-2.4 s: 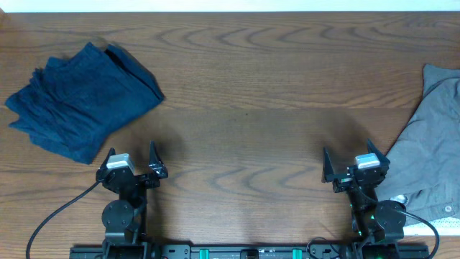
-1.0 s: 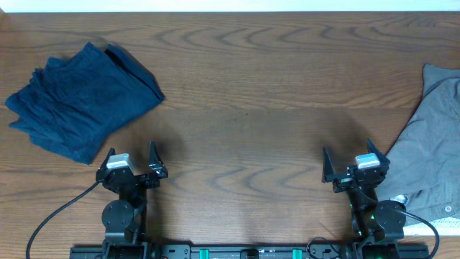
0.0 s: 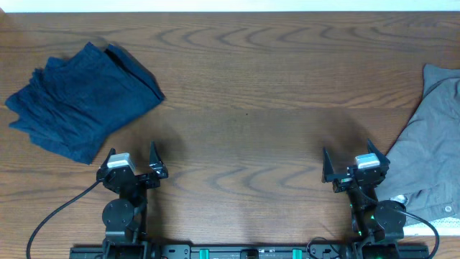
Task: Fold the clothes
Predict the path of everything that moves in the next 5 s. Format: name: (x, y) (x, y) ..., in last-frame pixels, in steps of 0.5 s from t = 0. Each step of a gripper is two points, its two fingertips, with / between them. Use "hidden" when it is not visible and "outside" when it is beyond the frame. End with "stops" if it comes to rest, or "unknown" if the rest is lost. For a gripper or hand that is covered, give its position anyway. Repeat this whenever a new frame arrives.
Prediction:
gray shorts: (433, 158) (433, 158) (433, 158) (433, 158) (433, 158) (434, 158) (435, 158) (420, 150) (411, 144) stops
robot's left gripper: (116, 149)/(153, 143) (116, 149)/(153, 143) (124, 156)/(160, 151) (124, 146)/(161, 141) (127, 146)/(164, 141) (128, 146)/(164, 141) (128, 146)/(165, 141) (128, 146)/(165, 141) (132, 145)/(168, 141) (151, 149)/(183, 144) (152, 150)/(183, 144)
robot's right gripper: (325, 148)/(365, 141) (324, 150)/(362, 143) (340, 143)/(380, 145) (374, 141)/(411, 160) (433, 151)/(455, 181) outside outside (420, 60)/(428, 65) (383, 100)/(406, 114) (371, 162)/(396, 181) (375, 183)/(375, 184)

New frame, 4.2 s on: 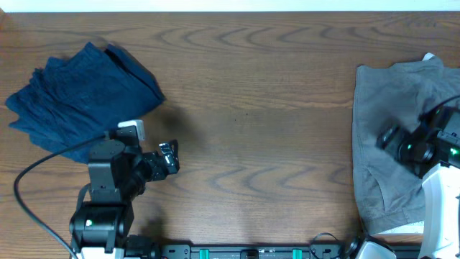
gray shorts: (411, 144) (411, 144) (405, 139) (380, 123) (375, 119) (375, 119) (375, 119) (350, 115) (287, 105) stops
robot's left gripper: (143, 146)/(177, 142) (152, 150)/(183, 144) (152, 147)/(183, 142) (153, 136)/(184, 131) (186, 126)/(213, 121) (254, 129)/(278, 132) (273, 131)/(291, 132) (268, 124)/(269, 124) (185, 87)/(202, 72) (186, 159)/(213, 144) (216, 196)/(240, 171)
robot's right gripper: (379, 141)/(403, 158) (365, 168)/(389, 187) (365, 168)/(365, 168) (290, 117)/(302, 120) (342, 128)/(372, 143) (352, 146)/(384, 165) stops

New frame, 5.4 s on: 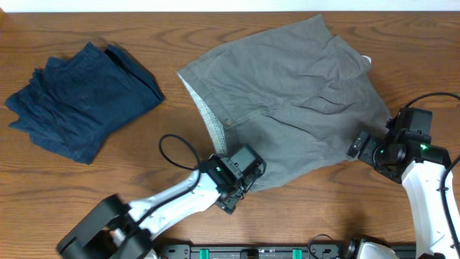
gray shorts: (285, 104) (280, 105) (276, 106) (275, 109) (277, 115) (279, 120) (271, 119) (263, 119) (264, 120) (267, 120) (273, 118)
robot's left gripper: (235, 200)/(253, 176) (230, 182)/(231, 181) (209, 167)/(209, 166) (206, 170)/(206, 170) (199, 169)/(200, 169) (190, 162)/(190, 161) (174, 125)/(174, 124) (160, 116)/(172, 101) (154, 139)/(168, 120) (170, 151)/(189, 128) (197, 136)/(197, 136)
robot's right gripper: (352, 148)/(384, 166) (357, 149)/(388, 170) (347, 157)/(375, 179) (360, 165)/(360, 165) (387, 163)/(387, 163) (408, 131)/(408, 131) (363, 70)/(363, 70) (333, 67)/(342, 70) (327, 97)/(337, 100) (329, 119)/(342, 123) (324, 93)/(339, 96)

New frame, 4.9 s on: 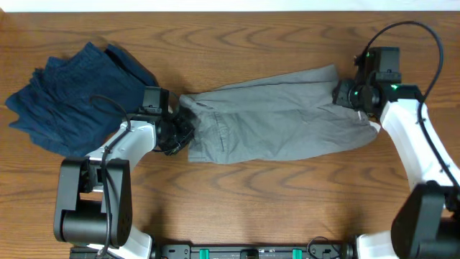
gray shorts: (276, 118) (259, 119) (243, 121) (242, 125) (246, 127) (251, 128) (251, 128) (252, 127) (254, 132) stops
robot's left gripper: (194, 136)/(194, 136) (193, 127)/(194, 126) (191, 111)/(192, 110) (216, 108)/(217, 108) (246, 103)/(247, 103) (274, 99)/(275, 99) (230, 78)/(250, 70) (198, 104)/(221, 95) (198, 143)/(221, 132) (204, 153)/(230, 141) (203, 126)/(229, 117)
robot's right gripper: (332, 91)/(348, 95) (284, 116)/(297, 117) (227, 130)/(239, 128) (223, 138)/(238, 134) (299, 119)/(315, 119) (294, 132)/(311, 132) (307, 116)/(327, 119) (262, 120)/(280, 118) (280, 142)/(302, 141) (295, 112)/(319, 110) (296, 114)/(321, 112)

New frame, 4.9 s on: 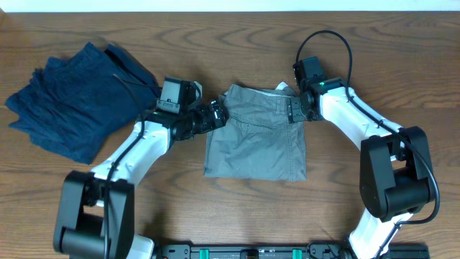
gray shorts: (256, 134) (260, 134) (231, 112) (139, 83) (90, 80) (88, 86) (88, 87) (86, 88) (80, 89) (76, 89) (76, 90)
robot's left gripper: (202, 124)/(228, 115) (227, 126)/(240, 123) (224, 115)/(225, 115) (101, 47)/(102, 47) (42, 90)/(46, 83) (29, 82)/(44, 54) (31, 65)/(52, 40) (48, 103)/(64, 76) (49, 76)/(72, 52) (144, 128)/(178, 119) (138, 151)/(172, 146)
robot's right gripper: (295, 114)/(320, 111) (296, 115)/(321, 112) (306, 107)/(336, 105) (328, 99)/(361, 100) (327, 100)/(360, 101) (326, 101)/(361, 103) (324, 101)/(359, 102) (320, 103)/(354, 104) (314, 95)/(351, 97) (341, 122)/(377, 133) (349, 135)/(387, 145)

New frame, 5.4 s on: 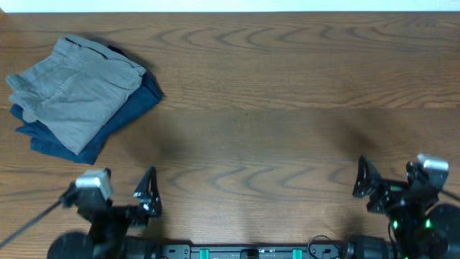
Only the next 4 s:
robot's left gripper: (112, 167)/(154, 166) (108, 173)/(151, 173) (109, 173)/(151, 173) (109, 173)/(151, 173) (109, 173)/(151, 173) (109, 173)/(151, 173) (105, 175)/(146, 168) (112, 153)/(148, 145) (115, 150)/(151, 142)
robot's right gripper: (362, 157)/(406, 164) (353, 184)/(394, 192) (340, 157)/(383, 151) (323, 149)/(362, 140) stops

